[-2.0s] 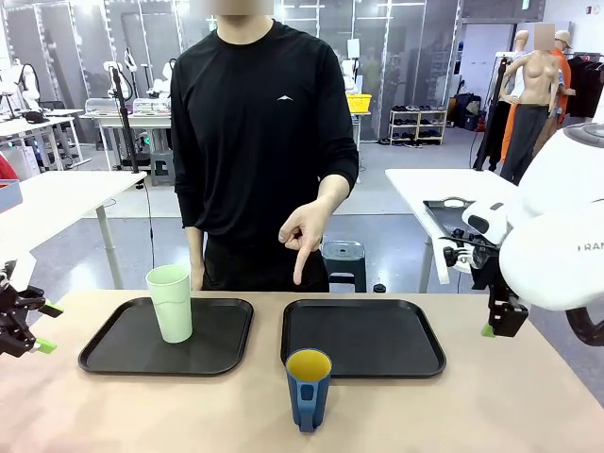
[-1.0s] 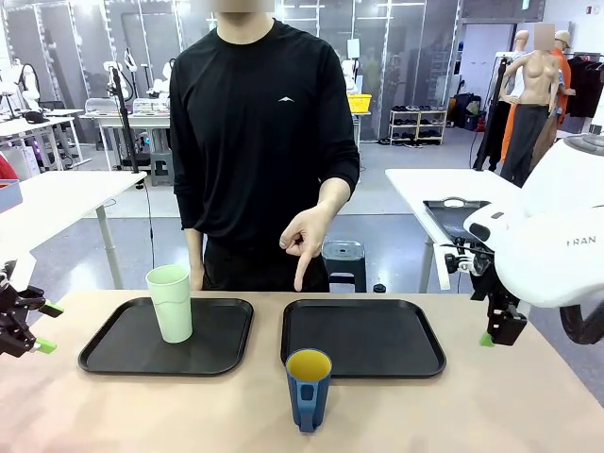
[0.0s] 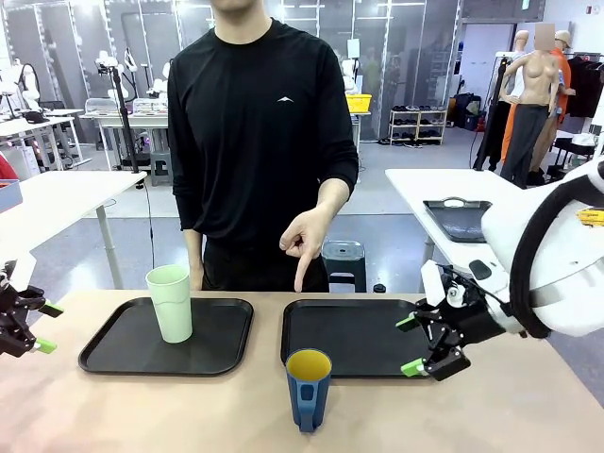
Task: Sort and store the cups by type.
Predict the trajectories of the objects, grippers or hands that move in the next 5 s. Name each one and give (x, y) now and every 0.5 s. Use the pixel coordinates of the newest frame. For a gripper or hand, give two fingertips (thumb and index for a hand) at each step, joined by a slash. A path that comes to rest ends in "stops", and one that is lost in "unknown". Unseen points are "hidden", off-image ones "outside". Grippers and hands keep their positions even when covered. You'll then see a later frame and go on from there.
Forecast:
hand on the right: (287, 253)/(298, 292) (288, 251)/(298, 290) (289, 249)/(299, 288) (288, 249)/(299, 288) (286, 250)/(297, 289) (284, 252)/(295, 291) (283, 253)/(294, 292) (283, 255)/(294, 293) (284, 255)/(296, 293) (285, 255)/(297, 293) (291, 257)/(291, 269)
robot's right gripper: (399, 331)/(403, 370) (376, 340)/(382, 378) (371, 341)/(377, 376) (371, 341)/(377, 376) (352, 358)/(360, 391) (338, 366)/(346, 400) (320, 367)/(328, 401) (311, 374)/(320, 409) (300, 383)/(309, 418) (296, 382)/(306, 417) (292, 389)/(298, 413)

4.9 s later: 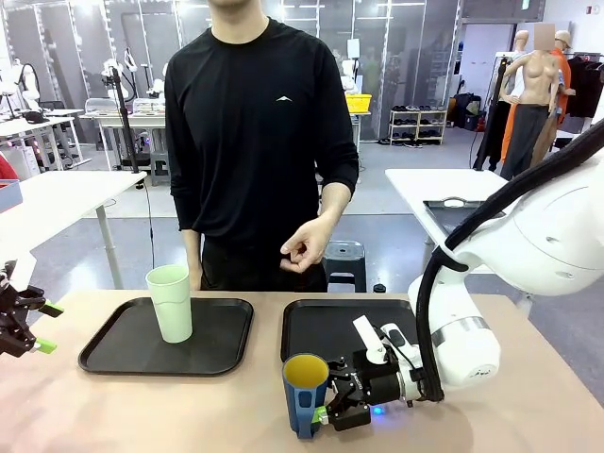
blue mug with yellow interior: (306, 394) (304, 394) (308, 367) (324, 335) (347, 306) (366, 286) (364, 305) (364, 317) stops
hand on the right: (282, 251)/(281, 264) (326, 279)/(330, 286) (336, 289)/(342, 296) stops
robot's right gripper: (293, 388)/(299, 415) (292, 388)/(299, 415) (294, 368)/(300, 395) (306, 334)/(311, 360) (352, 287)/(355, 307) (354, 281)/(357, 297) (354, 298)/(356, 314) (356, 311)/(356, 329) (359, 312)/(358, 334) (363, 314)/(361, 336) (373, 311)/(371, 333)

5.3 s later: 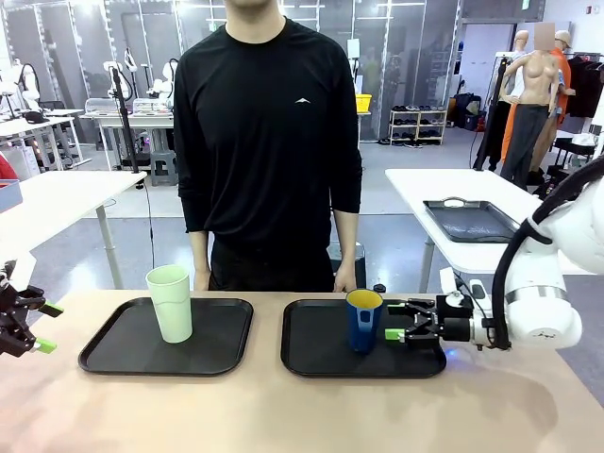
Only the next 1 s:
robot's right gripper: (386, 312)/(384, 333) (405, 310)/(402, 331) (405, 311)/(402, 332)

